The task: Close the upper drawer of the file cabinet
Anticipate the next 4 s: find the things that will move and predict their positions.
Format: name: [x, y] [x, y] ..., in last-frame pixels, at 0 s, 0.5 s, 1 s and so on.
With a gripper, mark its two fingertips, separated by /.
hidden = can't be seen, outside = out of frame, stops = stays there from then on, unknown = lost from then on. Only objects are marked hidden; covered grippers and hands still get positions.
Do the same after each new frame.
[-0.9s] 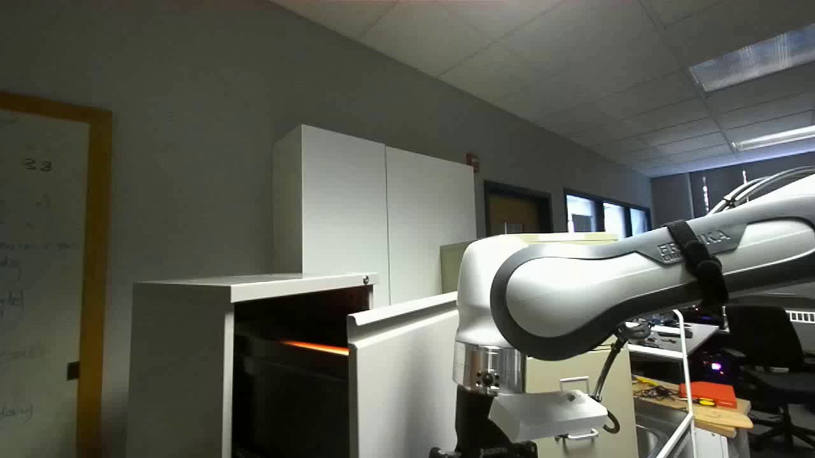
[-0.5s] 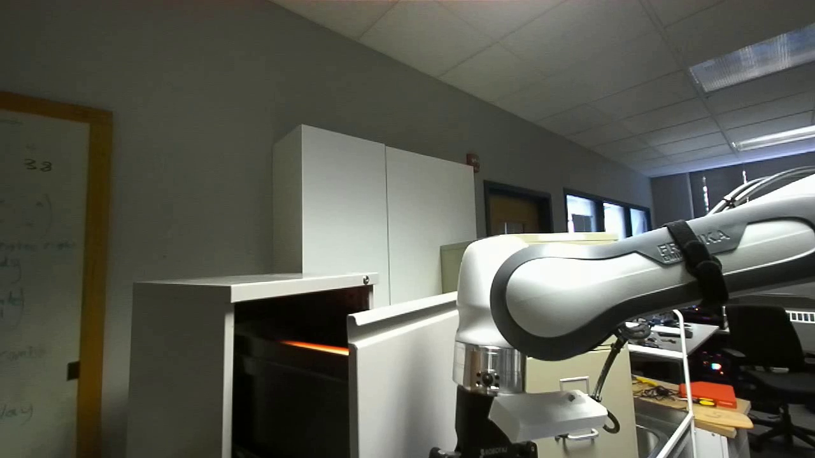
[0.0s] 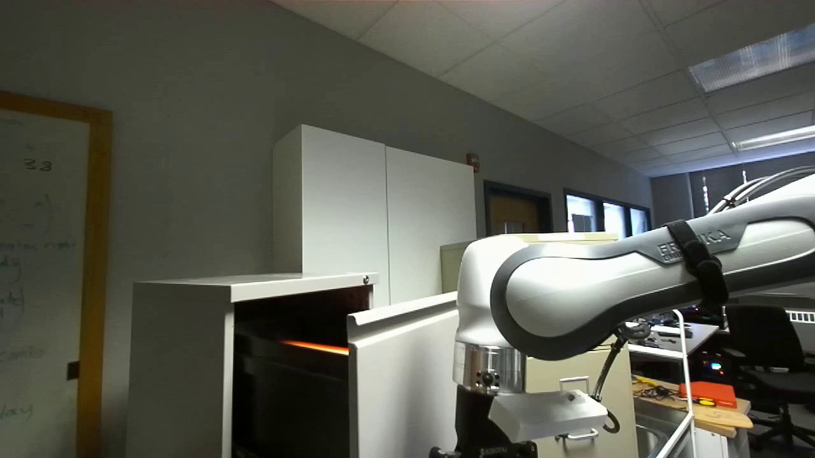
light gray file cabinet drawer: [369, 387] [369, 387] [369, 387] [369, 387] [361, 385] [343, 381] [319, 377] [302, 373] [297, 371]
black robot gripper: outside outside outside [437, 406]/[442, 407] [419, 375]/[424, 377] [383, 351]/[388, 352] [347, 329]/[351, 331] [318, 314]/[322, 315] [307, 309]/[311, 310]

